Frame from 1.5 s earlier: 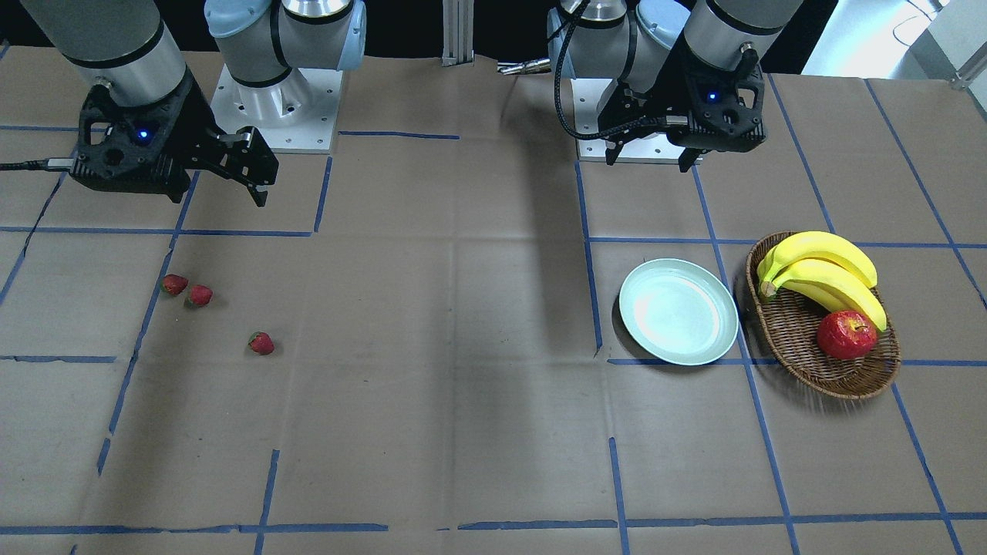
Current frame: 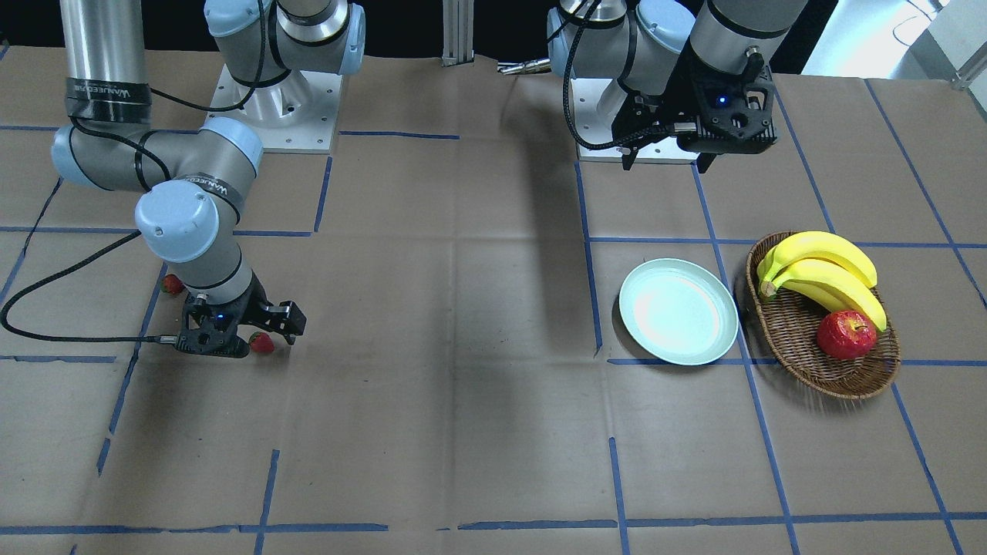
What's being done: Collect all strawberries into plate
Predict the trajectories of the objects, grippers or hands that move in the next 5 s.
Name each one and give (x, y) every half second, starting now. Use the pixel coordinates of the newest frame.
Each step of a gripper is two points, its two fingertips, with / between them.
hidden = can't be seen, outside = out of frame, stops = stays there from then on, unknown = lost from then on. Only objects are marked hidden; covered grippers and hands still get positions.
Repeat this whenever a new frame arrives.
red strawberry: (261, 342) (259, 345) (257, 348) (281, 347) (384, 334) (435, 335) (447, 345) (460, 356) stops
robot's left gripper: (697, 168)/(629, 165) (697, 168)/(629, 164) (696, 168)/(628, 164) (697, 168)/(629, 164) (697, 167)/(629, 164) (696, 168)/(628, 164) (696, 168)/(627, 165) (693, 170)/(626, 166) (678, 191)/(614, 188) (631, 255)/(568, 251) (579, 314)/(520, 310)
robot's right gripper: (292, 340)/(238, 335) (284, 345)/(250, 342) (274, 349)/(253, 347) (272, 354)/(250, 352) (380, 342)/(358, 340) (463, 326)/(443, 324) (475, 353)/(452, 351) (461, 327)/(405, 321) (337, 291)/(277, 287) (248, 277)/(190, 279) (243, 286)/(188, 289)

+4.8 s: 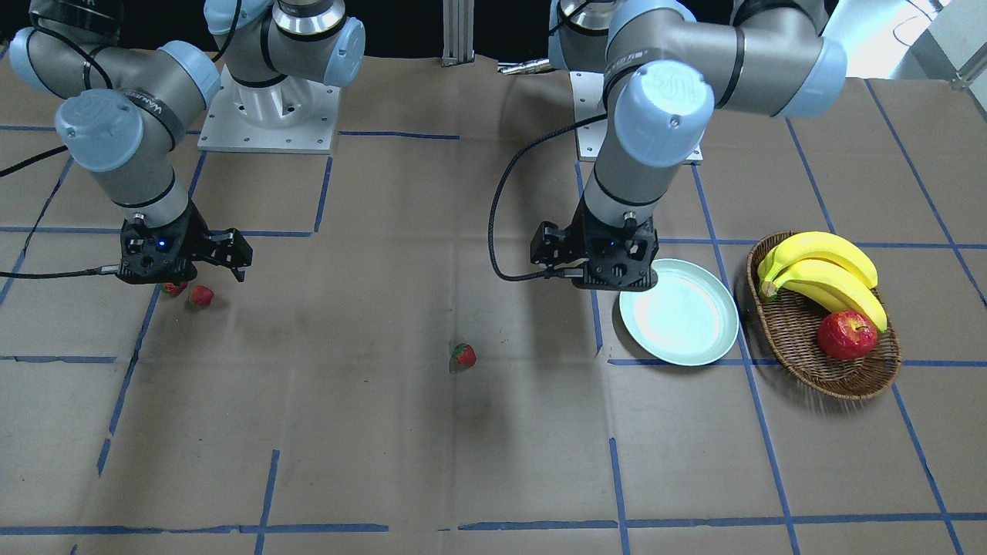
red strawberry: (463, 358) hidden hidden hidden hidden (497, 342) hidden hidden hidden hidden hidden
red strawberry: (199, 296) (202, 295) (206, 294) (206, 295) (197, 303) (187, 311) (267, 317) (340, 328) (393, 341) (446, 354) (465, 356)
robot's left gripper: (595, 296)/(534, 293) (546, 341)/(488, 336) (513, 352)/(457, 347) (500, 359)/(446, 354) (487, 360)/(446, 357) (484, 356)/(462, 354) (602, 320)/(579, 316) (678, 291)/(657, 287) (697, 295)/(677, 291) (710, 298)/(667, 290) (702, 308)/(649, 299)
robot's right gripper: (241, 282)/(185, 286) (245, 290)/(191, 293) (240, 295)/(197, 297) (227, 301)/(205, 302) (217, 305)/(198, 305) (204, 316)/(183, 316) (263, 326)/(242, 326) (404, 329)/(384, 328) (459, 352)/(440, 351) (470, 361)/(449, 359) (485, 356)/(430, 352)

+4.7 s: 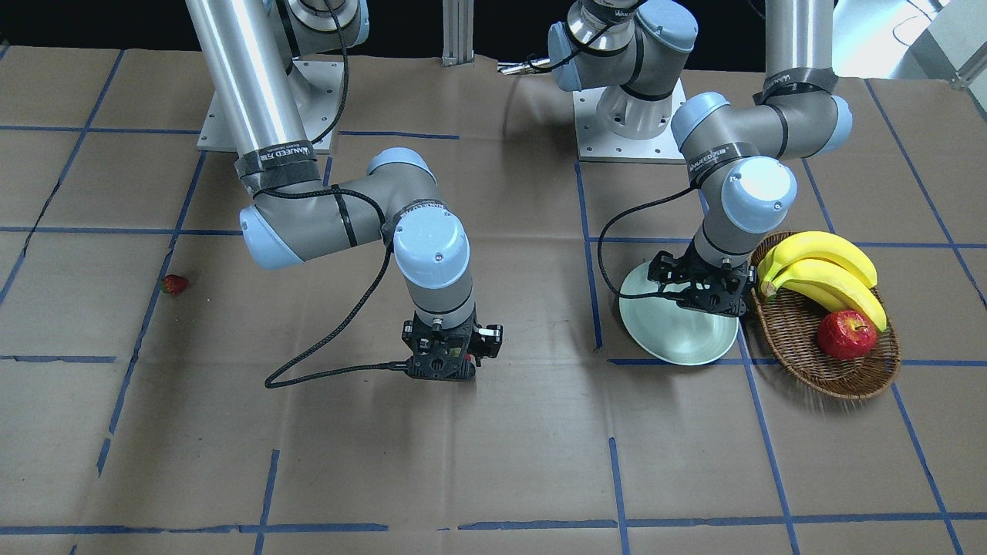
red strawberry: (174, 285) (174, 285) (174, 285) (174, 285) (174, 285) (174, 285) (173, 285) (166, 284) (159, 282) (200, 294) (265, 312)
robot's left gripper: (714, 300)/(662, 290) (686, 311)/(632, 302) (609, 313)/(554, 307) (523, 333)/(467, 328) (493, 363)/(438, 357) (487, 362)/(444, 358) (475, 360)/(456, 358) (494, 360)/(476, 357) (617, 333)/(598, 329) (692, 319)/(674, 315) (709, 321)/(675, 312)
robot's right gripper: (478, 361)/(442, 359) (471, 344)/(414, 340) (332, 306)/(267, 303) (216, 264)/(152, 264) (190, 256)/(131, 260) (197, 274)/(141, 279) (198, 282)/(147, 285) (185, 285)/(163, 286) (176, 285)/(154, 285) (197, 291)/(173, 290) (304, 315)/(280, 314)

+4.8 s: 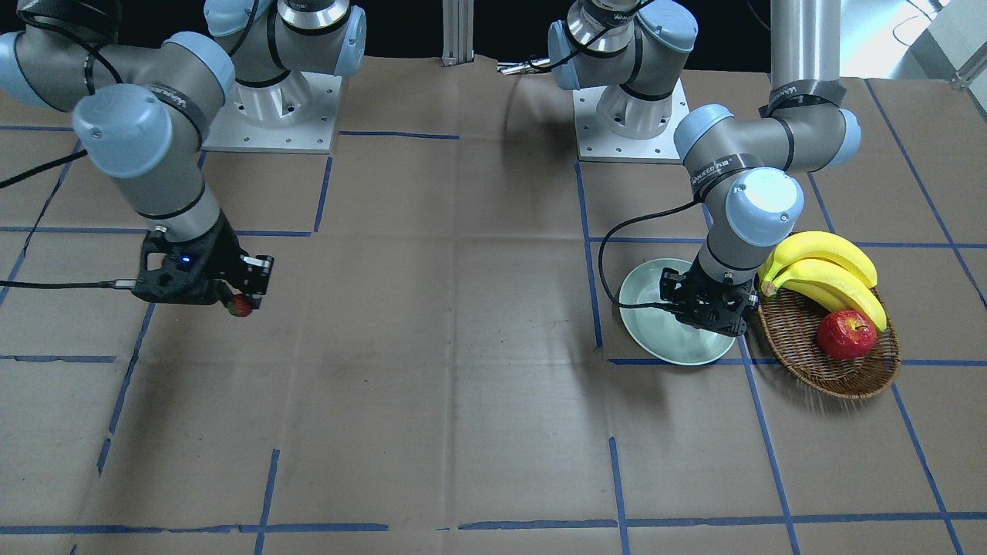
red strawberry: (239, 305) (317, 327) (394, 349) (455, 366) (461, 367) (461, 367) (461, 367) hidden hidden hidden hidden
robot's left gripper: (703, 320)/(681, 314) (705, 324)/(666, 314) (668, 326)/(630, 319) (622, 324)/(582, 321) (591, 318)/(546, 317) (560, 315)/(506, 316) (493, 345)/(438, 346) (474, 354)/(423, 354) (484, 366)/(434, 367) (472, 370)/(448, 371) (531, 365)/(507, 364)
robot's right gripper: (256, 304)/(233, 303) (400, 338)/(377, 336) (463, 361)/(441, 359) (471, 364)/(432, 361) (412, 344)/(349, 340) (306, 283)/(235, 280) (285, 201)/(210, 201) (275, 184)/(198, 183) (271, 172)/(193, 170) stops

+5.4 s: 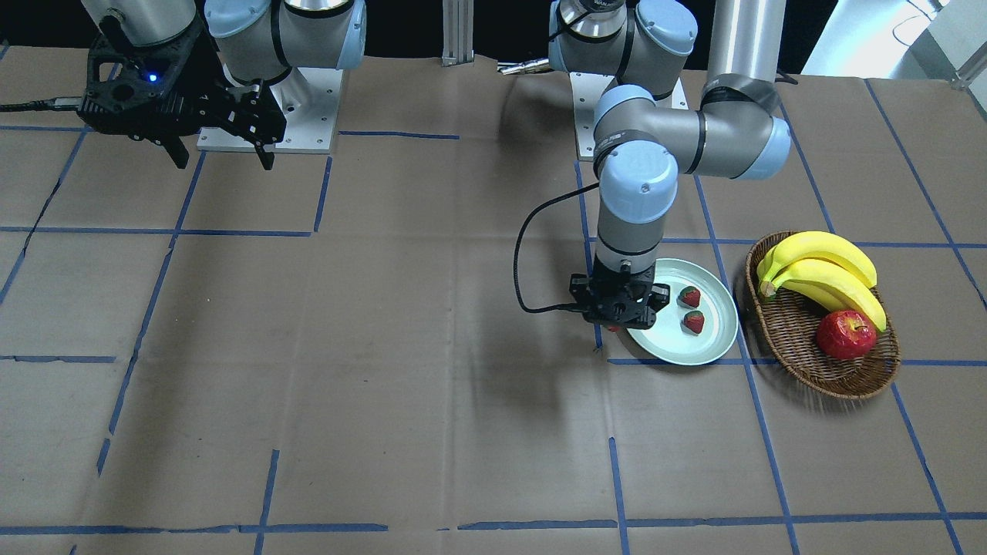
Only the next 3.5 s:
red strawberry: (614, 322) (636, 327) (657, 331) stops
robot's left gripper: (623, 326)/(599, 323) (676, 298)/(654, 295) (678, 298)/(631, 290) (652, 262)/(593, 256) (639, 169)/(565, 164) (656, 137)/(582, 134) (673, 136)/(600, 135) (690, 139)/(618, 141)

